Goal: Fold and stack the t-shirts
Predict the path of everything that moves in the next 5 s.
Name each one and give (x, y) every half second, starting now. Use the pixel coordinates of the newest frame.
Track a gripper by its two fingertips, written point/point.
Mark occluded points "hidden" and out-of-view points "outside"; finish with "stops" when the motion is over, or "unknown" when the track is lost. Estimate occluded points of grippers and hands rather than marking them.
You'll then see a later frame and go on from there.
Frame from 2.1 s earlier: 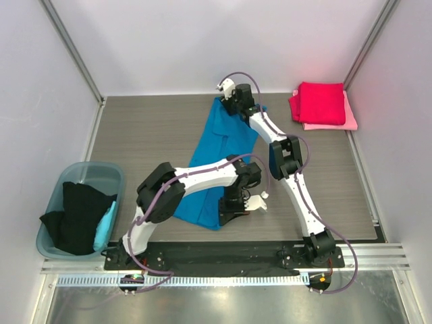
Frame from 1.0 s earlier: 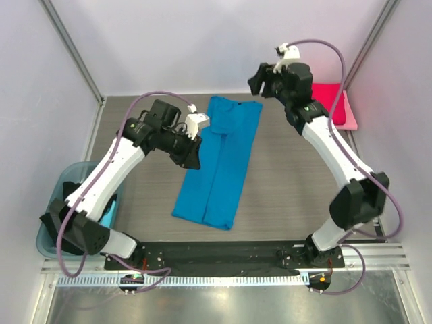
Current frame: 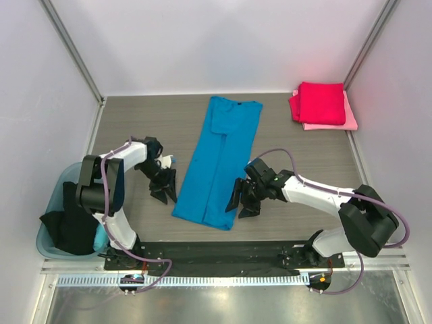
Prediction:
blue t-shirt: (219, 163) (219, 163) (221, 163) (219, 166) (220, 163) (222, 150) (224, 147) (224, 144) (224, 142) stops
robot's left gripper: (169, 203)/(176, 201) (171, 211)/(176, 209) (182, 215)/(182, 215) (180, 221)/(180, 221) (184, 207)/(184, 207) (189, 180)/(189, 180) (195, 161)/(195, 161) (197, 152)/(197, 152) (199, 144)/(199, 144) (197, 140)/(200, 141) (178, 150)/(192, 149)
robot's right gripper: (226, 211)/(239, 216) (229, 220)/(241, 226) (226, 223)/(237, 227) (229, 224)/(235, 227) (232, 215)/(232, 215) (244, 190)/(244, 190) (247, 174)/(247, 174) (246, 158)/(246, 158) (245, 149)/(245, 149) (241, 143)/(248, 147) (253, 151)/(262, 158)

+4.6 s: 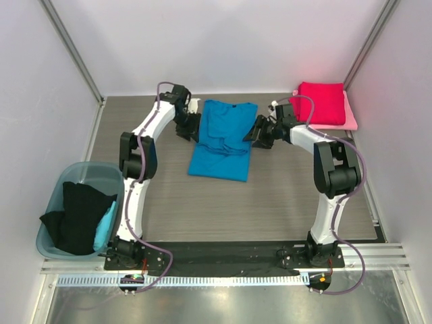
robot's left gripper: (191, 140)/(198, 141) (179, 161)/(192, 159) (184, 171)/(196, 166) (189, 174)/(196, 170) (193, 175)/(193, 175) (194, 166)/(194, 166) (196, 155)/(196, 155) (195, 155)/(195, 155) (201, 130)/(201, 130) (208, 117)/(208, 117) (203, 100)/(212, 100)
robot's right gripper: (244, 140)/(253, 145) (251, 167)/(259, 174) (243, 179)/(251, 186) (239, 177)/(246, 184) (243, 181)/(243, 181) (245, 173)/(245, 173) (253, 174)/(253, 174) (255, 169)/(255, 169) (256, 145)/(256, 146) (257, 130)/(257, 130) (259, 112)/(267, 116)

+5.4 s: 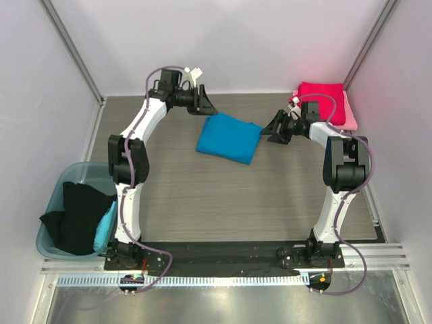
blue t-shirt: (229, 138) (229, 138) (228, 137) (227, 136) (228, 135) (259, 121) (292, 115) (313, 93) (327, 96) (327, 99) (333, 99)
robot's left gripper: (213, 114)/(217, 113) (217, 141)/(219, 137) (216, 148)/(219, 145) (220, 152)/(222, 149) (227, 155)/(229, 152) (210, 115)/(213, 113) (213, 119)/(216, 118) (217, 124)/(221, 123) (220, 128)/(224, 129) (215, 128)/(221, 129) (196, 113)/(209, 117)
robot's right gripper: (261, 133)/(268, 140) (254, 139)/(261, 148) (238, 140)/(244, 150) (239, 136)/(245, 146) (243, 137)/(243, 137) (264, 103)/(265, 103) (302, 103)/(303, 103) (325, 81)/(325, 81) (343, 87)/(344, 87) (339, 79)/(360, 77) (292, 89)/(314, 89)

